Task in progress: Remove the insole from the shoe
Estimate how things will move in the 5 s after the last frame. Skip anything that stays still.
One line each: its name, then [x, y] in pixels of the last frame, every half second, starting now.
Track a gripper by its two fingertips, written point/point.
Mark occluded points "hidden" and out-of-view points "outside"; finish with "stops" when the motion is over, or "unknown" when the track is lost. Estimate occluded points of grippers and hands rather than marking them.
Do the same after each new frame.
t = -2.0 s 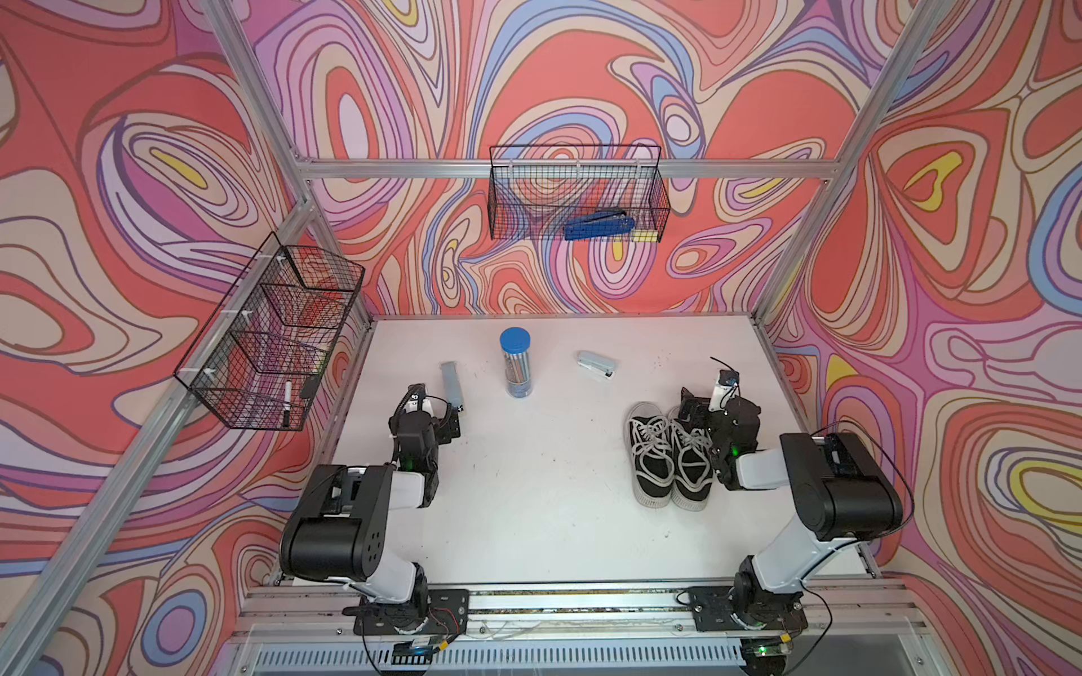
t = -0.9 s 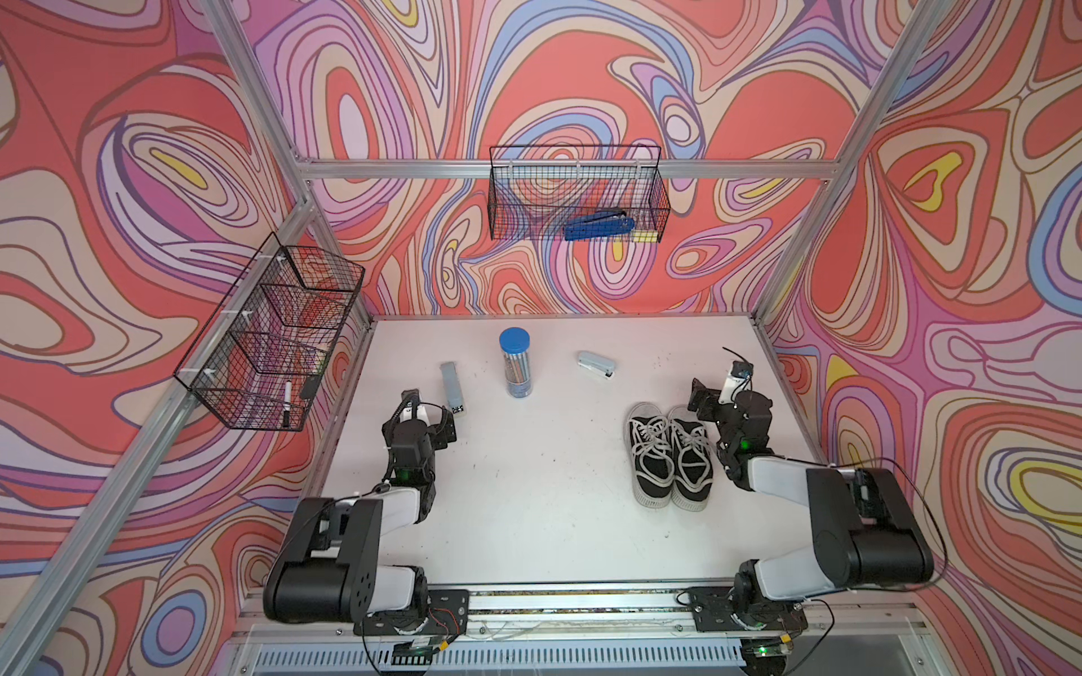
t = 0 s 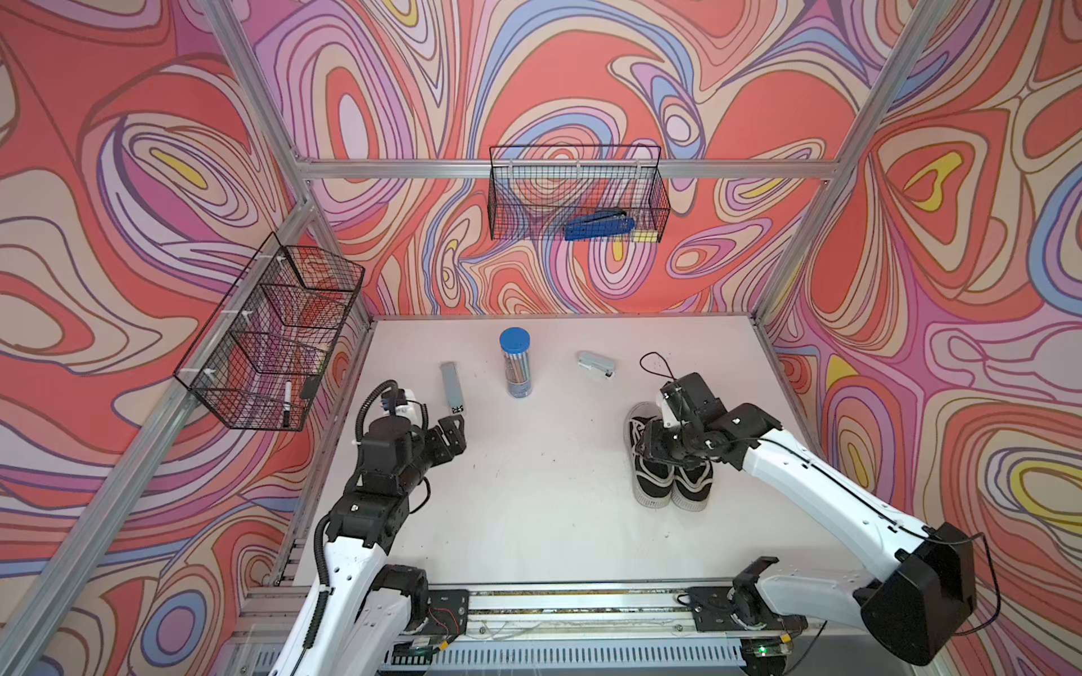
black sneaker with white laces: [649, 453] [649, 453] [649, 453] [623, 456] [590, 457] [568, 458] [567, 458] [563, 458] [544, 461] [527, 465] [527, 465]
robot's left gripper: [428, 429]/[461, 417] [486, 475]/[519, 465] [486, 476]/[517, 464] [469, 492]/[500, 474] [473, 495]/[500, 481] [520, 491]/[544, 486] [538, 471]/[558, 469] [545, 467]/[547, 467] [514, 471]/[515, 471] [505, 476]/[506, 476] [505, 476]/[506, 476]
robot's right gripper: [638, 448]/[655, 452] [629, 469]/[647, 473] [629, 462]/[644, 465] [578, 463]/[579, 463] [539, 462]/[549, 461] [609, 448]/[618, 450] [603, 451]/[611, 453] [596, 441]/[607, 440] [574, 448]/[580, 437] [559, 476]/[563, 463] [553, 474]/[555, 469]

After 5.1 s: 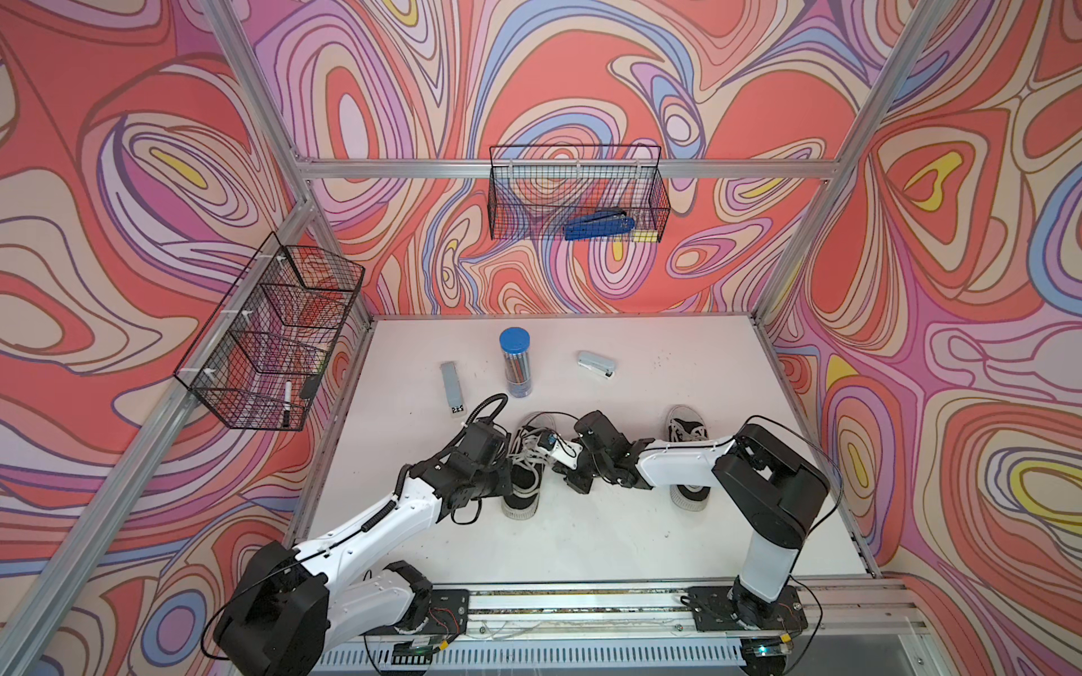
robot's right gripper: [553, 470]/[554, 469] [566, 433]/[567, 433] [586, 392]/[586, 392] [622, 346]/[622, 346] [615, 344]/[615, 344] [577, 410]/[594, 410] [569, 427]/[585, 419] [540, 461]/[552, 453] [541, 455]/[542, 454] [573, 390]/[573, 390] [588, 359]/[588, 359]

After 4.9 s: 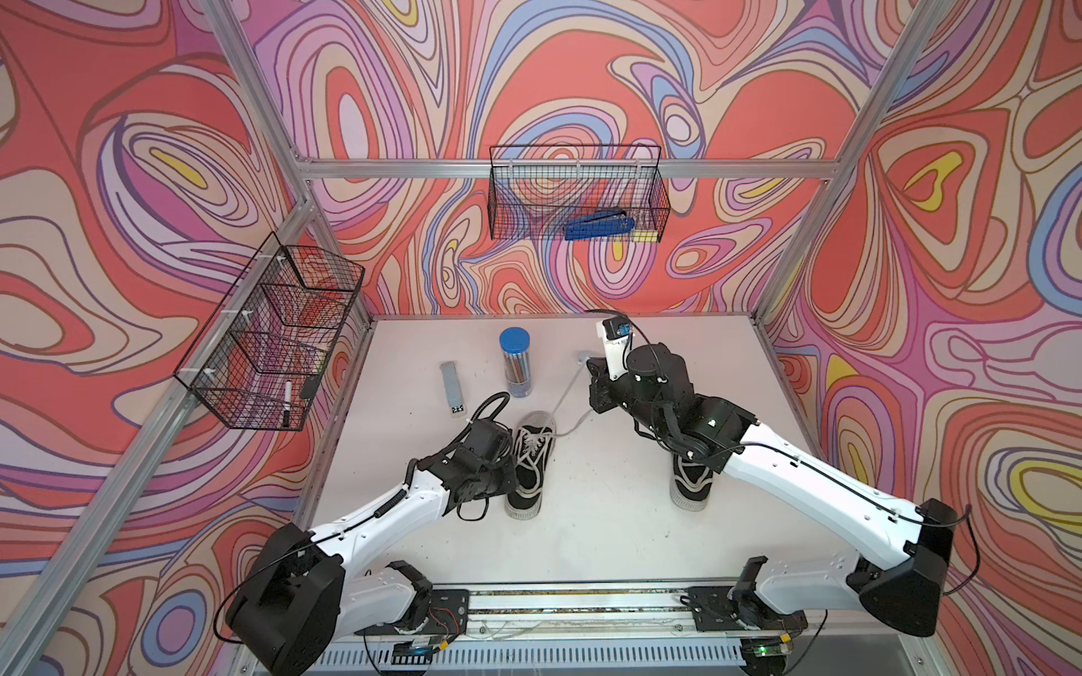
black sneaker with white laces: [531, 465] [532, 463] [535, 463] [539, 462] [548, 461] [549, 458] [549, 456] [548, 453] [555, 463] stops
robot's left gripper: [512, 477]/[513, 477] [516, 477]/[517, 477] [526, 476]/[526, 476] [524, 475]/[525, 475] [527, 481]/[528, 480] [528, 473]/[530, 472] [522, 467]/[536, 466] [525, 455]/[526, 455] [538, 478]/[539, 478] stops
robot's right gripper: [588, 362]/[589, 362] [562, 416]/[584, 411] [539, 465]/[562, 453] [544, 461]/[559, 453] [569, 458]/[571, 458] [564, 454]/[576, 452] [562, 453]/[573, 451] [567, 449]/[569, 448] [571, 454]/[577, 453] [555, 424]/[574, 435] [536, 423]/[549, 445]

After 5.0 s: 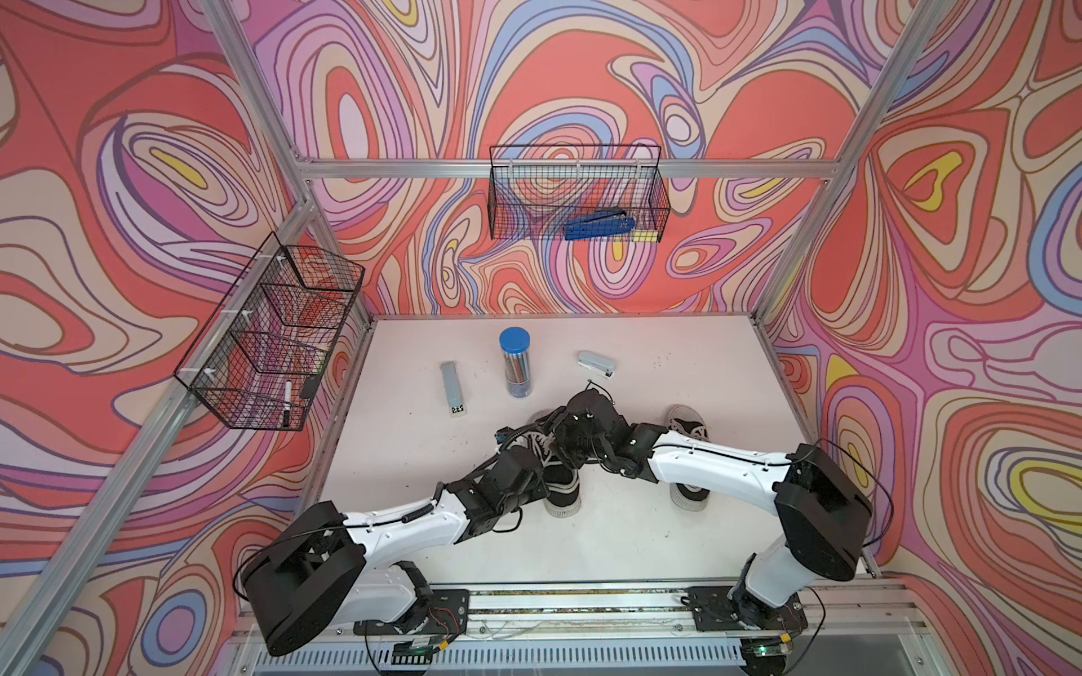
black sneaker with white laces: [555, 463] [555, 463] [555, 463] [554, 463] [548, 462] [544, 461] [531, 478] [522, 492] [522, 492] [523, 490] [541, 470]
robot's left gripper: [544, 475]/[545, 475] [544, 475]/[545, 475] [544, 476]/[545, 475] [544, 476]/[545, 476] [539, 477]/[540, 477] [537, 473]/[538, 473] [520, 488]/[521, 488] [508, 508]/[509, 508] [516, 505]/[516, 505] [515, 501]/[515, 501] [516, 493]/[517, 493]
robot's right gripper: [536, 423]/[549, 445] [538, 428]/[552, 450] [539, 427]/[551, 444] [532, 416]/[546, 436] [536, 385]/[556, 410] [547, 372]/[572, 396] [558, 361]/[586, 380] [581, 341]/[611, 357] [571, 375]/[593, 378] [524, 494]/[546, 485] [547, 484]/[548, 484]

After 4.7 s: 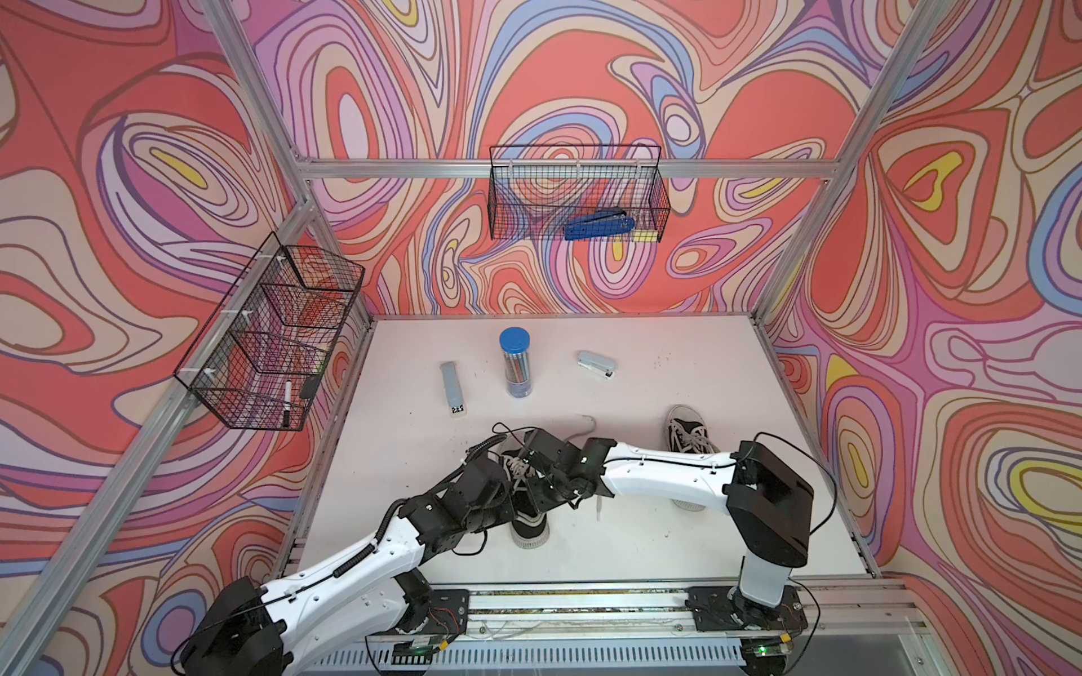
black sneaker with white laces: [524, 488] [552, 457] [566, 462] [568, 465] [568, 465] [568, 465] [567, 464] [564, 463] [565, 464] [559, 465] [545, 464]
robot's left gripper: [514, 500]/[515, 500] [534, 466]/[534, 466] [555, 482]/[555, 481] [555, 481]/[555, 480] [552, 480]/[552, 480] [548, 480]/[549, 480] [543, 483]/[543, 483] [542, 482]/[542, 482] [550, 482]/[551, 482] [548, 479]/[549, 479] [537, 468]/[549, 470]
robot's right gripper: [531, 500]/[543, 495] [567, 463]/[568, 462] [587, 471]/[594, 470] [561, 465]/[571, 464] [556, 485]/[572, 482] [558, 486]/[576, 483] [562, 482]/[562, 482] [565, 473]/[565, 473] [568, 460]/[568, 460] [569, 455]/[570, 455] [557, 453]/[558, 454]

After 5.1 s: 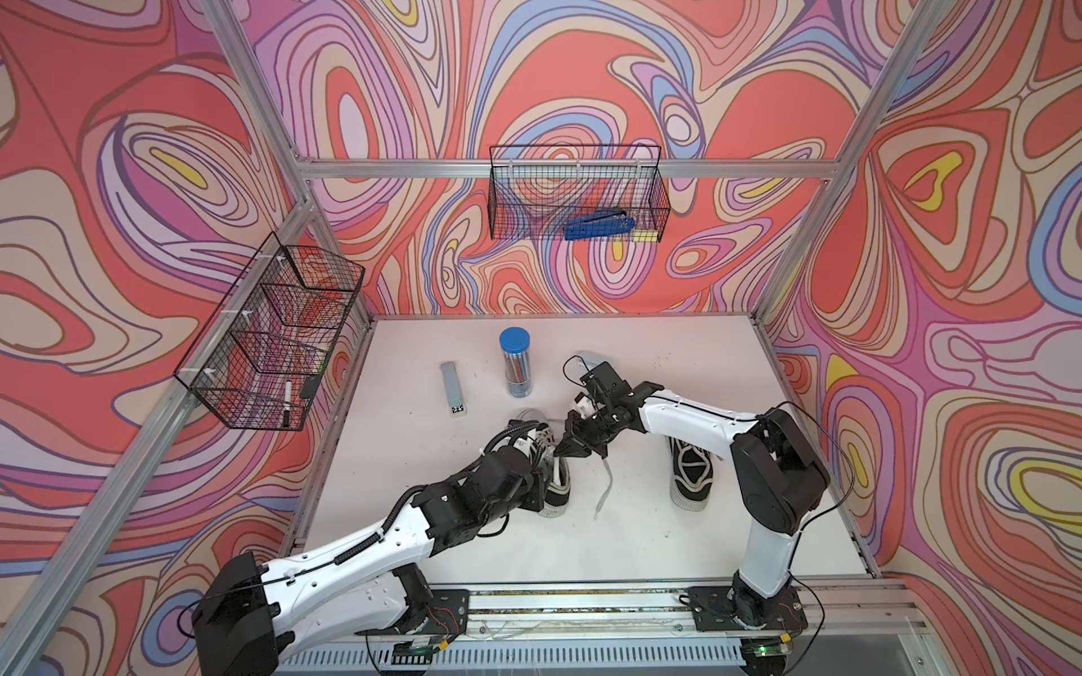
robot's left gripper: [540, 472]/[552, 474] [541, 476]/[556, 476] [545, 477]/[557, 476] [547, 476]/[548, 476] [548, 479]/[548, 478] [549, 474]/[549, 474] [542, 469]/[542, 468] [541, 472]/[541, 471] [539, 472]/[540, 471] [522, 477]/[527, 461] [494, 493]/[512, 480]
robot's right gripper: [556, 454]/[556, 454] [550, 455]/[551, 455] [543, 458]/[544, 459] [549, 445]/[564, 450] [565, 504]/[585, 497] [538, 506]/[565, 487] [540, 499]/[562, 484] [555, 488]/[574, 465] [543, 490]/[548, 469] [541, 471]/[541, 470] [548, 460]/[548, 459]

